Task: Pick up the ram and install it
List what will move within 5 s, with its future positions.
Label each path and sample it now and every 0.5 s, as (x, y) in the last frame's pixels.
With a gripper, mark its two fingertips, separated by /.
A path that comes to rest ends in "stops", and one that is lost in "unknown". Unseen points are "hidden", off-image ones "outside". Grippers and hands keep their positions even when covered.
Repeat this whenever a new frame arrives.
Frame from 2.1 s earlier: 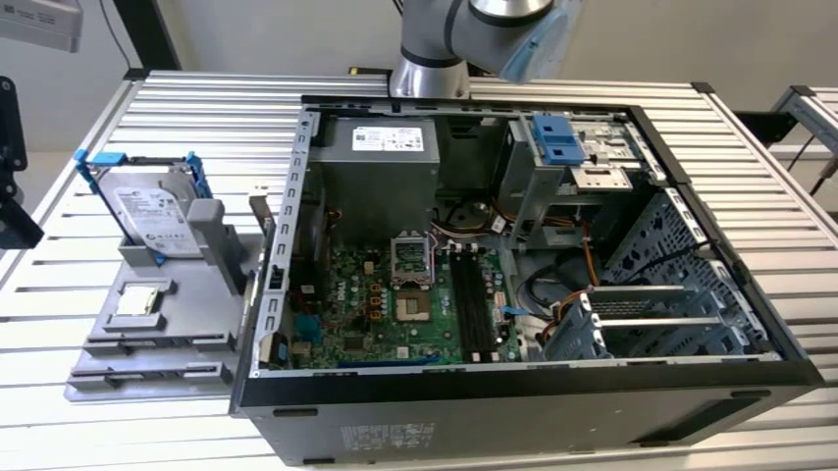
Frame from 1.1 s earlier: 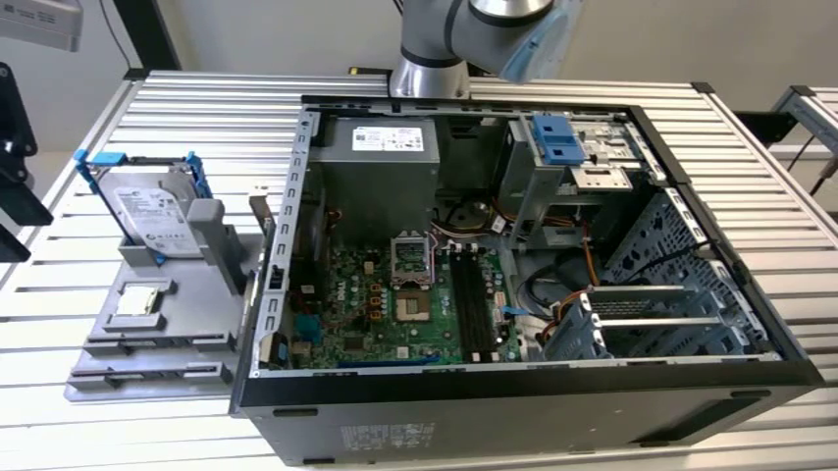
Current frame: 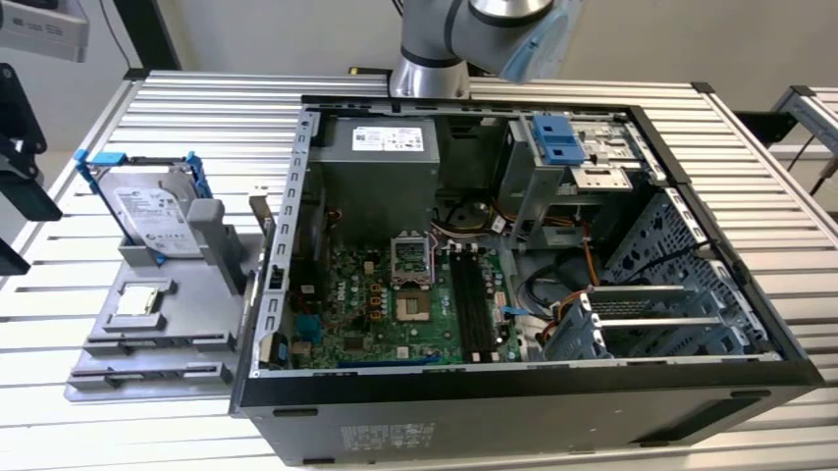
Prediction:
gripper: (31, 198)/outside (39, 206)/outside (47, 214)/outside (54, 222)/(0, 323) (60, 231)/(10, 330) (67, 238)/(21, 336) (74, 245)/(30, 341) (80, 248)/(39, 345) (75, 254)/(33, 351) (80, 259)/(41, 356) (87, 264)/(48, 360)

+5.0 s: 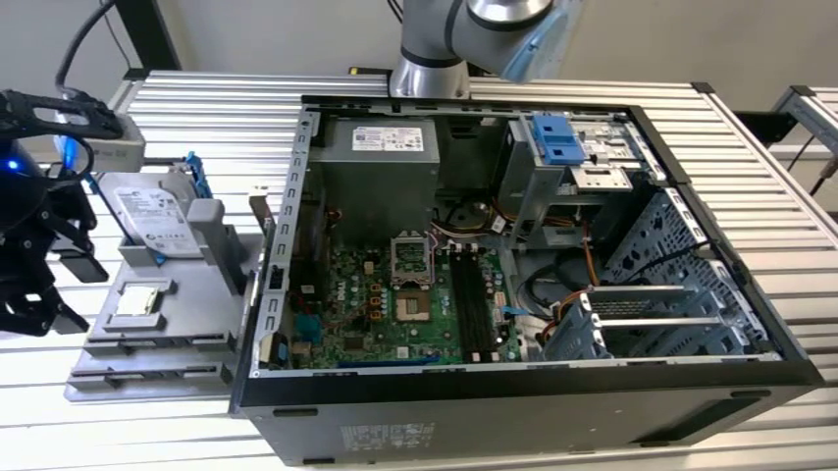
gripper: (87, 264)/(48, 360) (87, 273)/(49, 371) (91, 281)/(54, 379) (97, 288)/(61, 384) (102, 294)/(67, 390) (106, 299)/(72, 393) (110, 302)/(77, 396) (113, 308)/(80, 401) (117, 312)/(85, 405) (122, 316)/(91, 408) (125, 321)/(95, 412)

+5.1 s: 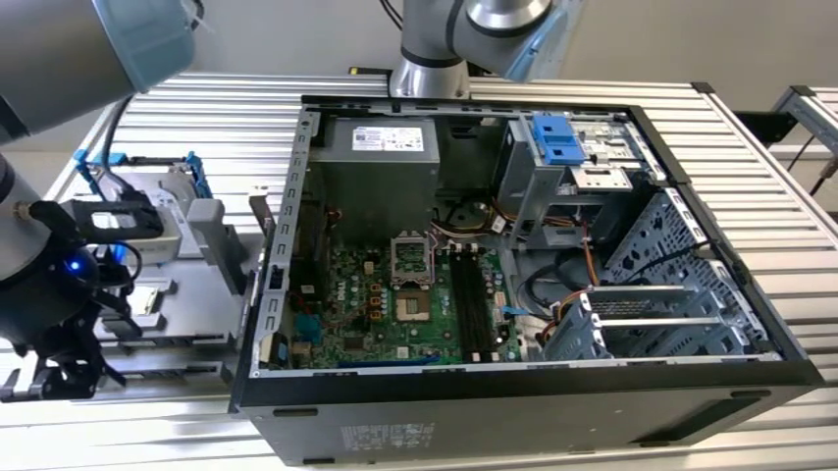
gripper: (126, 322)/(95, 413) (128, 326)/(97, 418) (130, 331)/(100, 422) (134, 334)/(104, 424) (137, 337)/(108, 426) stops

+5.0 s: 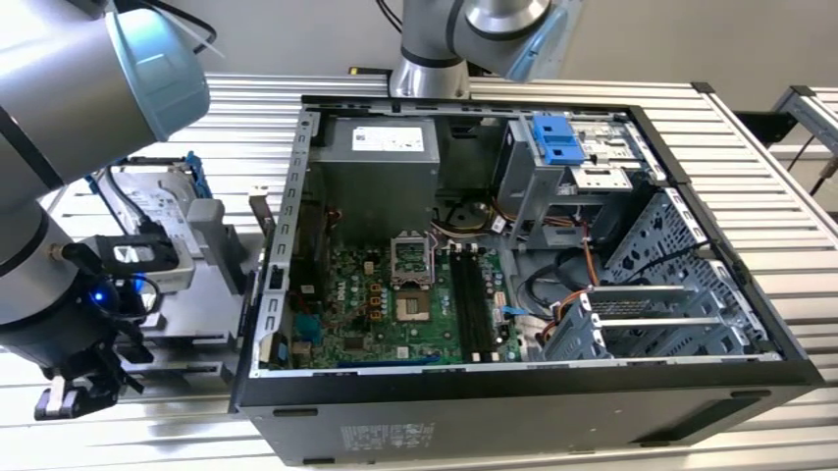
gripper: (141, 340)/(113, 428) (141, 340)/(113, 428) (141, 340)/(113, 428) (141, 339)/(114, 427) (142, 338)/(114, 425) (135, 383)/(135, 383) stops

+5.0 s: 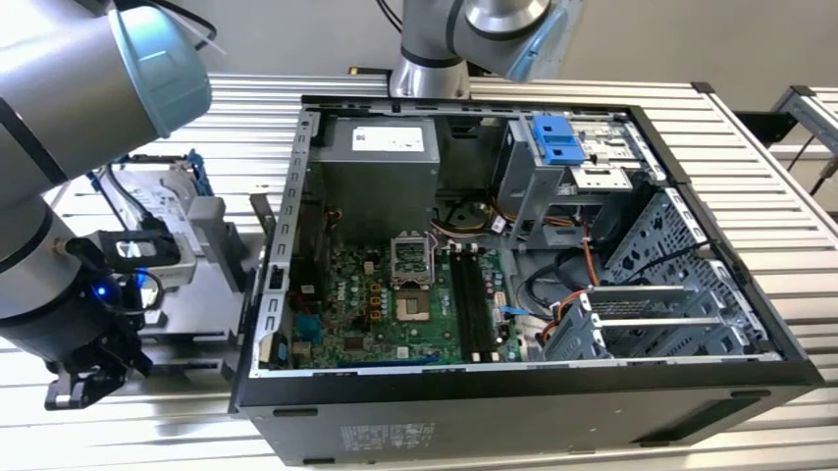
RAM stick: (149, 372) (148, 368) (144, 364) (139, 359) (133, 354) (127, 349) (121, 343) (115, 337) (108, 328) (101, 319) (94, 310)
gripper: (136, 380)/(136, 380) (135, 380)/(135, 380) (131, 376)/(131, 376) (124, 371)/(124, 371) (118, 367)/(118, 367) (110, 362)/(110, 362) (103, 356)/(103, 356) (98, 352)/(98, 352) (92, 347)/(92, 347) (82, 339)/(82, 339) (70, 331)/(70, 331)

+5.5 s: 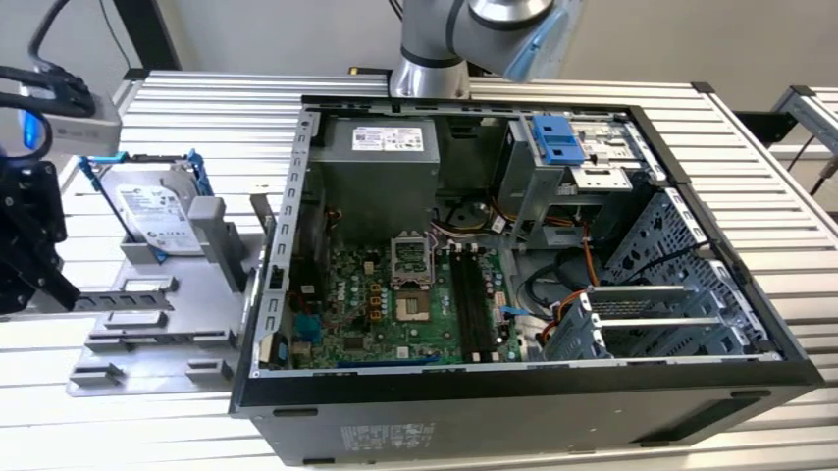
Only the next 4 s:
RAM stick: (86, 301) (76, 289) (66, 277) (55, 265) (50, 255) (62, 255) (75, 255) (87, 255) (100, 255)
gripper: (53, 318)/(53, 318) (34, 303)/(34, 303) (11, 286)/(11, 286) outside outside outside outside (12, 270)/(12, 270) (49, 269)/(49, 269)

